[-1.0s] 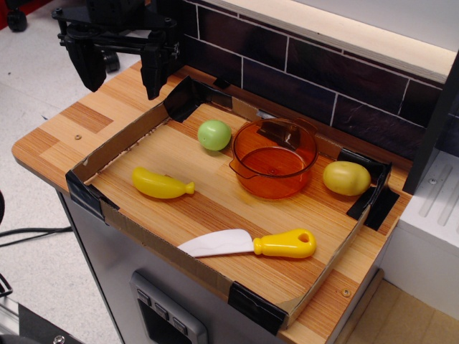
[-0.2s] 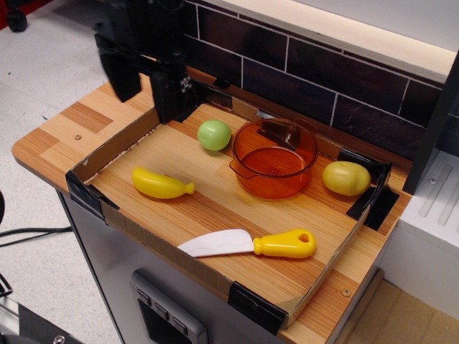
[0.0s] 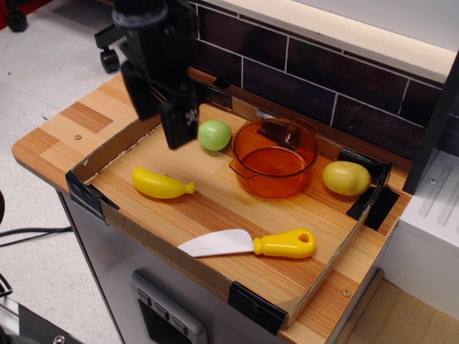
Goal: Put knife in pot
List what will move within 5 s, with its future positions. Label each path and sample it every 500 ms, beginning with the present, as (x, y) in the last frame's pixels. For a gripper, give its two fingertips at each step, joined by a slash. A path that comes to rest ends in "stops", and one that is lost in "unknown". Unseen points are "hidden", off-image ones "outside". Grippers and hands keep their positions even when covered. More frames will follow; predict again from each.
toy knife with yellow handle: (250, 244) (250, 244) (250, 244) (250, 244) (250, 244) (251, 245) (253, 248) (253, 246) (254, 229) (254, 151) (242, 138)
black robot gripper: (145, 120)/(174, 149) (187, 128)/(206, 165) (216, 160)/(232, 202) (235, 196)/(250, 242) (248, 226)/(263, 275) (262, 236)/(273, 278) (278, 245)/(284, 272) (276, 241)/(283, 268) (274, 218)/(280, 244) (272, 132)/(288, 154) (262, 119)/(283, 141)

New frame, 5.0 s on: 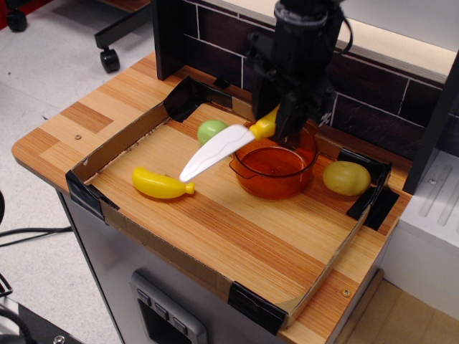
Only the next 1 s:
toy knife with yellow handle: (242, 138) (241, 152) (261, 158)
black robot gripper: (262, 119)/(283, 141) (251, 130)/(276, 151) (255, 118)/(290, 151)

